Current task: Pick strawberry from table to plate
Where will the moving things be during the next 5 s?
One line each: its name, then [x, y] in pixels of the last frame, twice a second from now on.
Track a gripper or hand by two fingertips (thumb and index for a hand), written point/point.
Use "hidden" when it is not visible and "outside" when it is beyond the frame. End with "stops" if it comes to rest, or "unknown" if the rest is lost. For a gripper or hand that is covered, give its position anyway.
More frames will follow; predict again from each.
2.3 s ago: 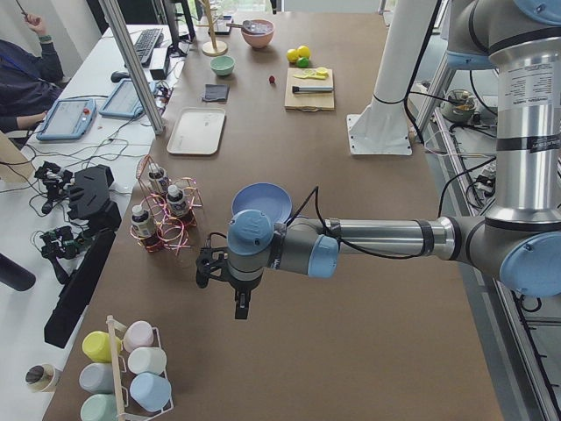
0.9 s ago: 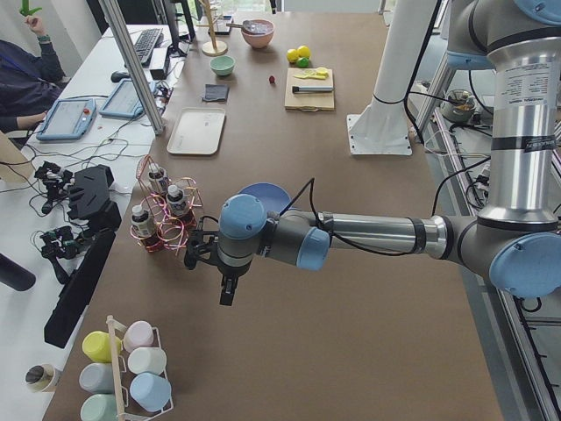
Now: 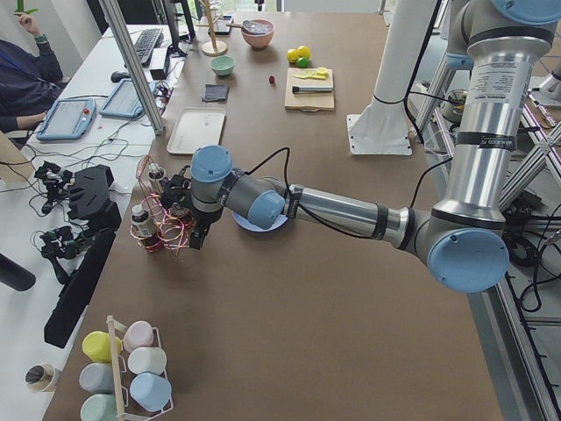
blue plate: [261, 206] [261, 206] [261, 206] [261, 206] [260, 201] [257, 180] [253, 158] [261, 135] [265, 129] stops
human hand (raised) on the right: [18, 19]/[17, 13] [18, 22]/[20, 16] [18, 22]/[19, 17] [17, 22]/[18, 17] [17, 22]/[18, 17] [17, 21]/[18, 16] [17, 21]/[18, 16] [17, 20]/[18, 15] [21, 20]/[21, 14] [27, 19]/[27, 13] [29, 20]/[29, 14]
robot's left gripper: [200, 243]/[212, 217] [220, 231]/[226, 208] [237, 233]/[241, 212] [246, 238]/[249, 219] [247, 233]/[249, 224] [249, 210]/[249, 209] [248, 176]/[249, 175] [260, 150]/[260, 149] [264, 148]/[264, 148] [264, 150]/[264, 149] [251, 165]/[251, 148]
robot's right gripper: [260, 13]/[257, 6] [256, 30]/[255, 23] [256, 41]/[255, 34] [255, 42]/[255, 35] [255, 43]/[255, 35] [256, 43]/[255, 35] [256, 43]/[255, 35] [256, 43]/[256, 35] [257, 43]/[256, 35] [257, 43]/[256, 35] [257, 50]/[257, 41]

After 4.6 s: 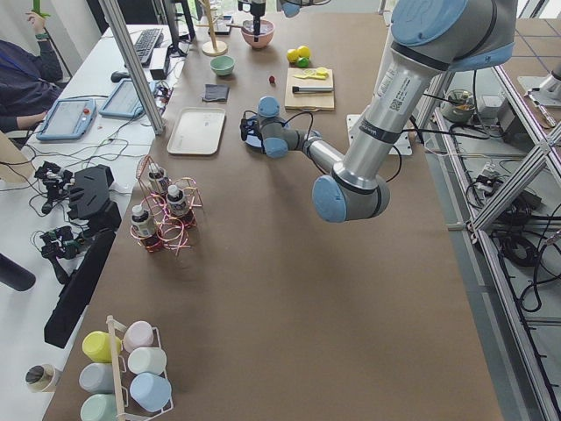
robot's left gripper: [263, 151]/[263, 149] [247, 172]/[248, 153] [225, 213]/[230, 190] [205, 262]/[214, 234] [203, 273]/[214, 243] [204, 274]/[214, 244] [208, 280]/[218, 249] [213, 285]/[222, 254] stops
robot's right gripper: [257, 44]/[256, 36] [256, 54]/[257, 45] [261, 71]/[262, 62] [268, 81]/[269, 71] [272, 85]/[273, 75] [273, 85]/[273, 79] [273, 85]/[273, 81] [269, 89]/[269, 86] [272, 110]/[274, 107] [272, 132]/[274, 128] [271, 138]/[272, 134]

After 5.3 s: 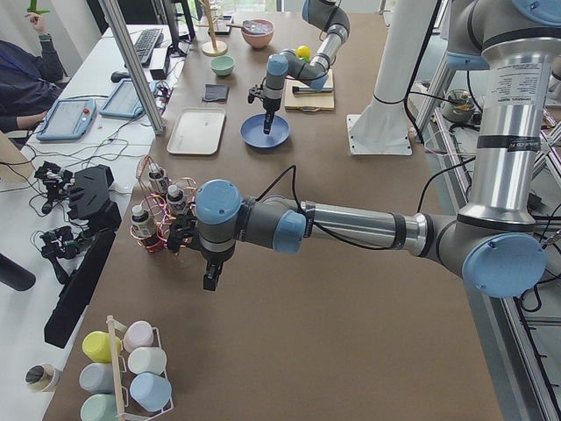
robot's left gripper: [213, 284]/[222, 253] [213, 284]/[222, 253] [213, 284]/[222, 253] [212, 283]/[222, 252] [215, 285]/[224, 253] [221, 288]/[230, 257] [229, 301]/[237, 268] [234, 317]/[241, 284] [243, 329]/[248, 295] [249, 333]/[253, 299] [250, 334]/[254, 300]
robot's right gripper: [267, 136]/[268, 132] [265, 135]/[267, 131] [267, 136]/[268, 132] [263, 134]/[266, 125] [243, 103]/[247, 93] [242, 45]/[243, 35] [264, 12]/[261, 2] [275, 10]/[274, 1] stops

